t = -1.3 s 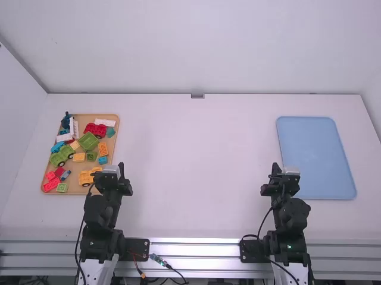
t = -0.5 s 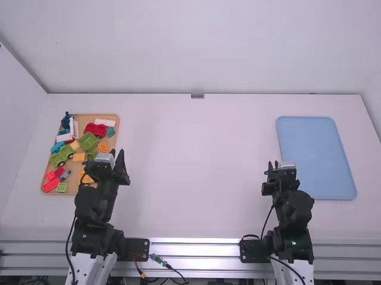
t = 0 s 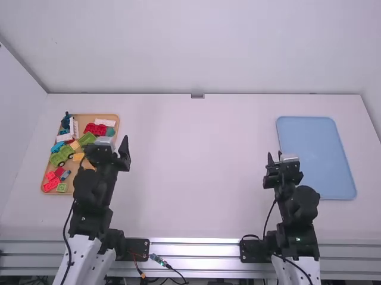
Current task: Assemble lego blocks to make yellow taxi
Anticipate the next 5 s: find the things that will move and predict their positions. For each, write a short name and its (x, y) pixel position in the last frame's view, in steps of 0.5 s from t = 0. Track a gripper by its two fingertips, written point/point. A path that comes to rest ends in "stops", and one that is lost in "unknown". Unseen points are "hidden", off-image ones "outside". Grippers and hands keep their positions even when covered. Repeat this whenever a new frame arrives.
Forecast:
robot's left gripper: (111, 135)/(126, 136) (113, 128)/(135, 130) (115, 129)/(141, 128) (120, 137)/(144, 132) (112, 133)/(136, 123) (95, 151)/(113, 133) (95, 173)/(107, 152) (89, 187)/(95, 163) (80, 190)/(83, 166) (81, 187)/(80, 166) (82, 187)/(81, 168)
robot's right gripper: (269, 153)/(278, 152) (263, 149)/(274, 146) (259, 147)/(275, 144) (260, 130)/(283, 126) (260, 109)/(292, 105) (246, 103)/(275, 98) (239, 111)/(266, 106) stops

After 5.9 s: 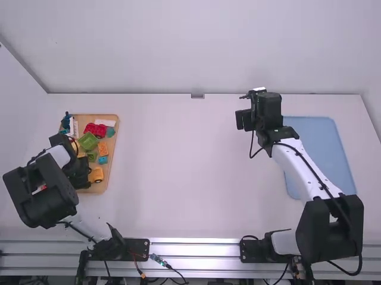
yellow wheeled car base: (90, 176) (90, 176) (90, 176) (90, 177) (97, 170) (132, 162) (164, 162) (178, 167) (182, 170) stops
robot's left gripper: (87, 188)/(85, 171) (86, 187)/(85, 171) (86, 186)/(86, 173) (86, 187)/(86, 174) (85, 179)/(85, 166) (126, 166)/(128, 152) (160, 166)/(164, 152) (173, 175)/(176, 161) (173, 178)/(177, 165) (174, 175)/(179, 163) (173, 179)/(182, 160)

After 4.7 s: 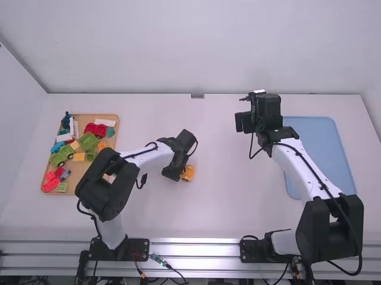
robot's left gripper: (174, 176)/(179, 164) (174, 179)/(183, 159) (176, 178)/(185, 157) (160, 172)/(175, 154) (147, 134)/(172, 132) (124, 118)/(149, 126) (65, 136)/(90, 131) (51, 161)/(67, 140) (50, 154)/(61, 131) (54, 142)/(70, 123) (54, 139)/(72, 122)

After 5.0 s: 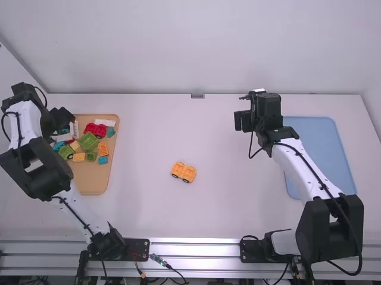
robot's left gripper: (54, 139)/(72, 122) (63, 145)/(78, 132) (65, 143)/(77, 132) (69, 144)/(79, 135) (71, 145)/(80, 137) (73, 150)/(81, 142) (75, 151)/(80, 147) (76, 150)/(80, 146) (91, 131)/(96, 126) (136, 156)/(139, 151) (157, 174)/(159, 168)

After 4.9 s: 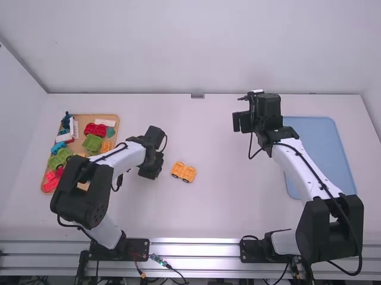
robot's left gripper: (154, 174)/(156, 168) (159, 177)/(161, 171) (159, 180)/(160, 174) (161, 188)/(163, 166) (151, 172)/(162, 151) (147, 128)/(172, 125) (156, 106)/(174, 124) (163, 133)/(162, 158) (161, 143)/(161, 168) stops
robot's right gripper: (235, 116)/(260, 111) (234, 117)/(259, 112) (234, 117)/(259, 112) (234, 117)/(259, 112) (234, 117)/(259, 112) (220, 127)/(240, 115) (214, 148)/(224, 126) (206, 158)/(210, 133) (188, 174)/(197, 153) (179, 178)/(191, 159) (179, 178)/(190, 160)

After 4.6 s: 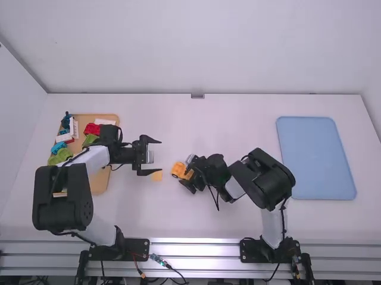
yellow wheeled car base: (183, 172) (189, 172) (195, 173) (197, 173) (193, 174) stops
small pale yellow brick: (157, 176) (157, 176) (157, 176) (157, 176) (157, 176) (157, 176) (157, 176) (157, 174) (157, 171) (159, 169) (161, 168)
robot's left gripper: (161, 143)/(162, 168) (161, 146)/(161, 167) (161, 154)/(161, 167) (162, 158)/(162, 177) (162, 161)/(162, 181) (161, 168)/(161, 184) (159, 168)/(160, 182) (160, 169)/(160, 177) (161, 171)/(161, 177) (162, 165)/(162, 171) (163, 164)/(163, 169)
robot's right gripper: (180, 180)/(192, 162) (181, 178)/(190, 163) (192, 178)/(196, 166) (198, 181)/(200, 169) (194, 184)/(197, 163) (198, 179)/(204, 156) (199, 181)/(205, 158) (199, 181)/(205, 158) (203, 179)/(208, 156) (200, 181)/(205, 159) (200, 181)/(205, 159)

